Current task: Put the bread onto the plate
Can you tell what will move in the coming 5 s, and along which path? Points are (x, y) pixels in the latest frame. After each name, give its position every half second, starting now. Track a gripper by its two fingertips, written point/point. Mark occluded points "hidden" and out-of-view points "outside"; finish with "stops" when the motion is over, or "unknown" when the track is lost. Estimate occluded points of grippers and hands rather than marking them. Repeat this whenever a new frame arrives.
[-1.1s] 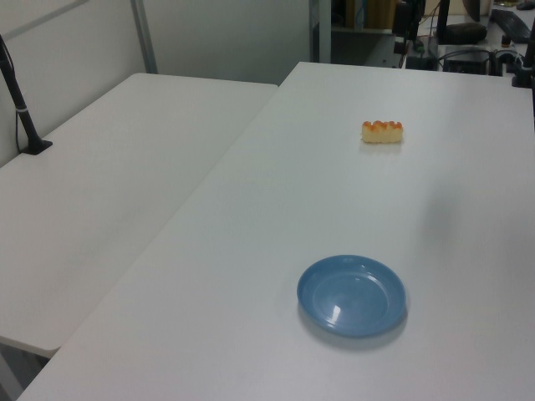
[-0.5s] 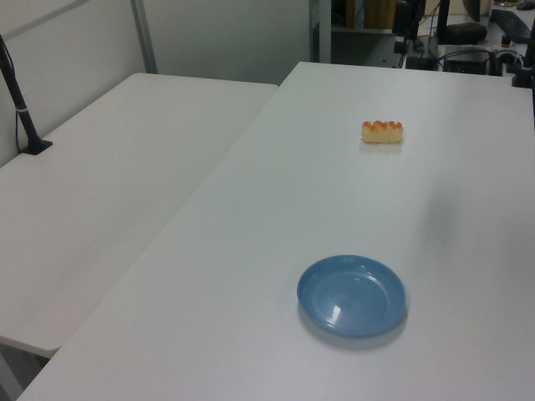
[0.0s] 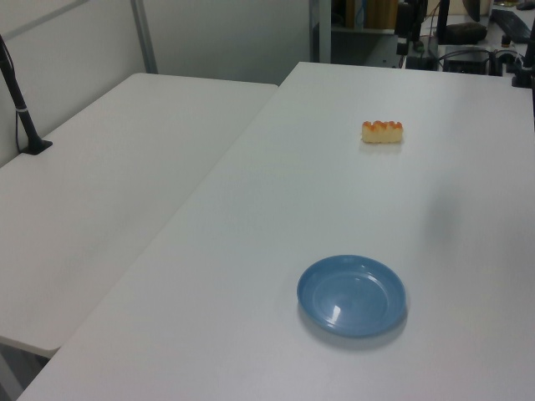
toasted bread roll: (382, 132) (382, 132) (382, 132) (382, 132) (382, 132) (382, 132) (379, 129) (371, 130) (360, 176) (354, 233) (343, 278)
gripper: (413, 42)/(401, 55) (413, 39)/(407, 52) (412, 38)/(413, 51) (395, 68)/(397, 82) (389, 100)/(389, 114) (382, 122)/(379, 137) (380, 128)/(377, 139) (376, 112)/(375, 121) (363, 163)/(361, 176) (374, 235)/(370, 253) (362, 269)/(356, 287)

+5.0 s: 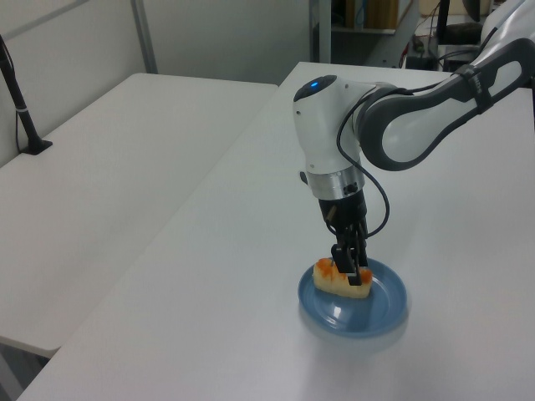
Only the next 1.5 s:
gripper: (364, 269)/(358, 287) (356, 245)/(345, 272) (390, 130)/(373, 151) (422, 43)/(406, 56)

